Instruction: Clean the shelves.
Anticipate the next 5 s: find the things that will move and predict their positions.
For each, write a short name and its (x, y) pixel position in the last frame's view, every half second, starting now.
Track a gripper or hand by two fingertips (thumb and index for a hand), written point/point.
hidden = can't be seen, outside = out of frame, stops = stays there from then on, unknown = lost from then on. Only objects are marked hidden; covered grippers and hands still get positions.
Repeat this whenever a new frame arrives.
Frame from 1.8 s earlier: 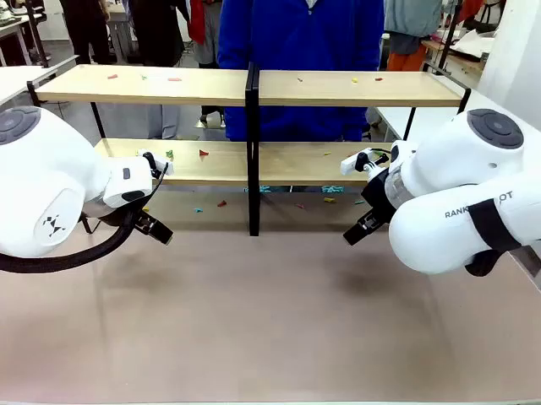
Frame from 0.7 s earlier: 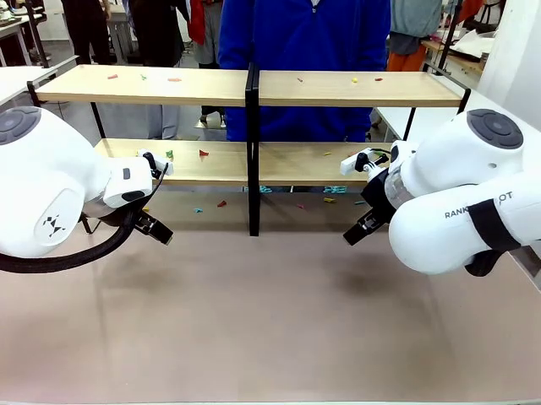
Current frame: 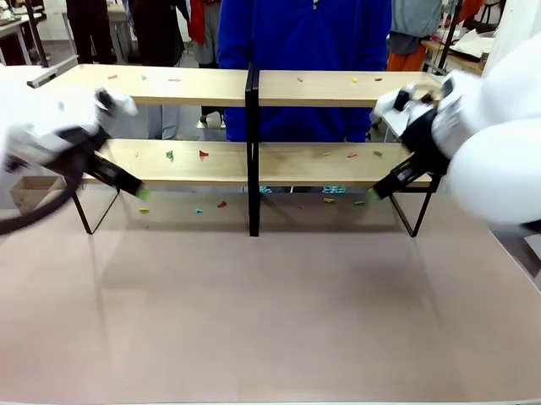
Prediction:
turquoise chenille duster: (320, 180) (320, 180) (312, 171) (291, 68) (320, 11) (339, 2) (354, 1) (363, 3) (366, 8) stops
right gripper: (370, 198)/(368, 193) (460, 135)/(459, 131) (477, 122)/(477, 117) (484, 105)/(484, 102) (491, 76)/(491, 73) (492, 71)/(492, 68) (491, 72)/(491, 69) (484, 55)/(485, 55) (472, 31)/(474, 35) (448, 16)/(450, 28) (409, 4)/(411, 32)
hand on the right: outside outside (341, 142)/(342, 153) (324, 71)/(321, 81) (321, 11)/(315, 14) (325, 0)/(320, 6) (329, 0)/(326, 11) (330, 3)/(327, 16) (328, 7)/(324, 20) stops

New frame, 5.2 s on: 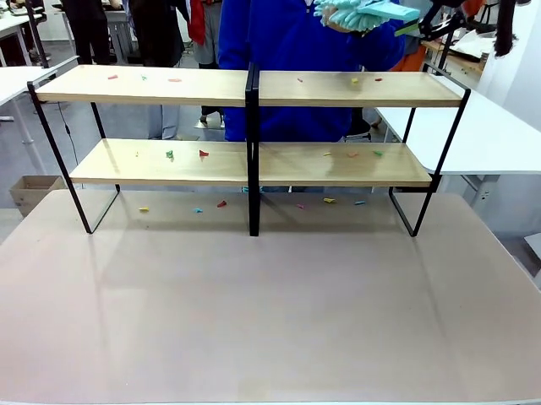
turquoise chenille duster: (364, 11) (367, 13) (367, 14) (371, 14) hidden hidden hidden hidden hidden hidden (512, 200)
turquoise chenille duster: (267, 177) (268, 177) (270, 177) (270, 177) hidden hidden (279, 178) (287, 171) (301, 158) (289, 142) (274, 138)
right gripper: (393, 0)/(396, 34) (379, 2)/(386, 31) (375, 7)/(383, 20) (379, 4)/(386, 15) outside outside outside outside outside outside outside
hand on the left: outside outside outside outside (240, 186)/(234, 191) outside outside outside (281, 127)/(278, 135) (275, 123)/(273, 132) outside
hand on the right: (328, 8)/(324, 20) (329, 9)/(325, 21) (334, 14)/(325, 27) (349, 35)/(320, 53) (347, 136)/(337, 147) outside (320, 142)/(316, 154) (326, 142)/(323, 154) (336, 142)/(334, 154) outside (351, 142)/(351, 154)

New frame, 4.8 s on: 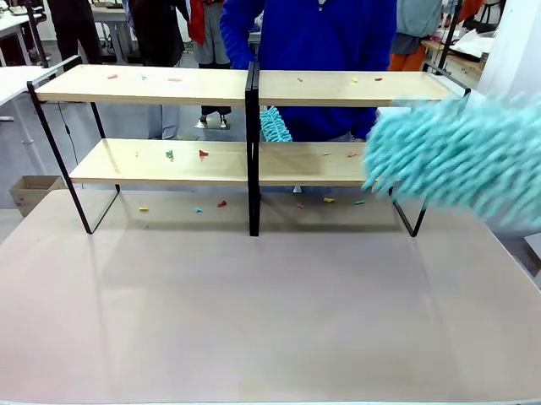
turquoise chenille duster: (537, 175) (476, 237) (428, 262) (407, 247) (400, 250) (394, 253) (387, 256) (380, 259) (373, 262) (302, 260) (214, 256)
turquoise chenille duster: (276, 128) (272, 152) (274, 168) (289, 171) (307, 170) (326, 169) (345, 169) (363, 168) (382, 167) hidden hidden
right gripper: outside outside (506, 279)/(505, 270) (466, 261)/(464, 252) (454, 263)/(452, 255) (442, 266)/(441, 258) (430, 269)/(429, 260) (418, 271)/(417, 263) (406, 274)/(405, 265) (328, 277)/(328, 270) (232, 281)/(236, 274)
hand on the left: outside outside (283, 138)/(275, 140) (299, 138)/(291, 141) (312, 135)/(304, 140) (325, 132)/(317, 139) (338, 130)/(330, 138) (352, 127)/(343, 137) (365, 124)/(356, 136) (327, 131)/(318, 140) (276, 140)/(268, 145)

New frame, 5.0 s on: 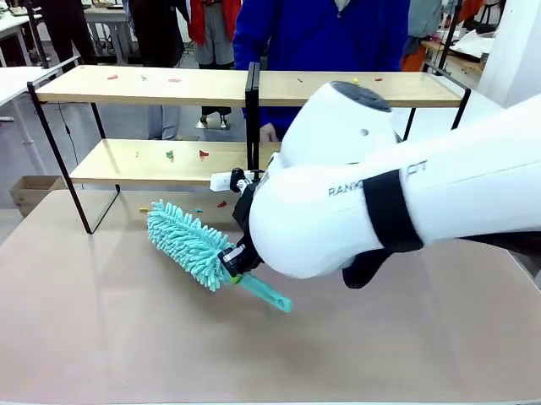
turquoise chenille duster: (214, 256) (218, 246) (222, 236) (241, 228) (236, 223) (217, 231) (218, 232) (216, 230) (208, 232) (200, 234) (189, 235)
turquoise chenille duster: hidden hidden hidden hidden hidden (317, 76) (285, 21) (279, 46) (318, 47) (357, 48) (387, 50)
right gripper: (232, 281)/(236, 274) (233, 269)/(237, 263) (234, 256)/(239, 251) (250, 247)/(255, 243) (238, 242)/(245, 240) (215, 251)/(223, 250) (217, 252)/(226, 251) (215, 250)/(223, 249) (208, 253)/(216, 252) (201, 257)/(210, 255) (192, 259)/(200, 255)
hand on the left: (276, 140)/(268, 145) outside outside outside outside (280, 63)/(274, 70) (272, 12)/(266, 32) (292, 23)/(281, 24) (319, 24)/(310, 30) (346, 25)/(339, 36) (369, 27)/(363, 41)

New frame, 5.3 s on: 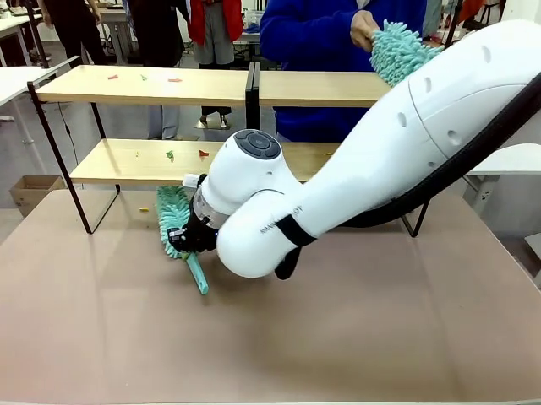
turquoise chenille duster: (179, 235) (167, 234) (159, 251) (151, 267) (151, 280) (181, 274) (212, 281) (253, 253) (406, 172) hidden hidden
turquoise chenille duster: (398, 52) (405, 51) (399, 42) (394, 33) (384, 32) (353, 60) (301, 133) hidden hidden hidden (265, 169)
yellow paper scrap: (144, 209) (134, 208) (103, 255) (71, 301) (46, 338) stops
light blue paper scrap: hidden hidden hidden hidden (66, 334) (67, 353) (67, 360) stops
small yellow paper scrap: hidden (410, 208) (414, 214) (418, 221) (422, 227) (422, 227) hidden (422, 227) stops
right gripper: (184, 258)/(191, 254) (177, 256)/(183, 251) (187, 266)/(191, 260) (197, 276)/(200, 269) (211, 284)/(212, 277) (237, 289)/(239, 280) (265, 303)/(267, 294) (313, 283)/(314, 275) (456, 213)/(458, 203) outside outside
hand on the left: (378, 30)/(373, 43) (388, 34)/(382, 46) (380, 28)/(375, 41) (371, 23)/(368, 35) (357, 24)/(354, 35) (319, 51)/(314, 60) outside outside outside outside (247, 135)/(242, 143)

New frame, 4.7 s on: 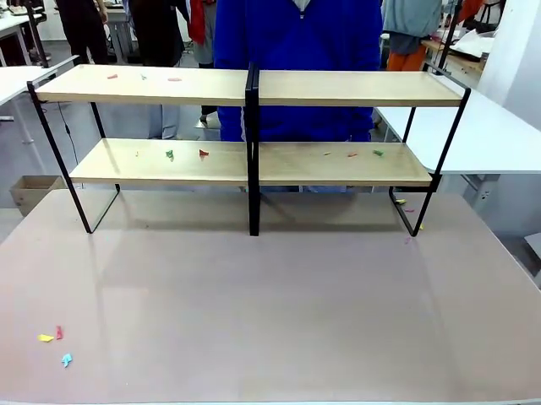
turquoise chenille duster: hidden hidden hidden hidden (523, 110) (509, 122) (499, 110) (489, 98) (479, 86) (469, 74) (328, 37)
turquoise chenille duster: hidden (265, 169) (265, 84) (277, 102) (294, 117) (330, 121) (348, 125) (366, 128) (384, 132) (402, 135) (355, 126)
orange paper scrap: (353, 155) (353, 155) (353, 155) (353, 155) (353, 155) (355, 158) (370, 175) (384, 191) (398, 207) (413, 223) (413, 223)
green paper scrap: (378, 153) (378, 153) (378, 153) (378, 153) (378, 153) (381, 155) (395, 168) (408, 180) (422, 193) (436, 205) (439, 204)
right gripper: outside outside outside outside outside outside outside outside outside (531, 118)/(528, 105) (358, 65)/(358, 55)
hand on the left: outside (247, 135)/(242, 143) (239, 43)/(239, 56) outside outside outside outside outside outside (370, 108)/(366, 117) (322, 109)/(316, 116)

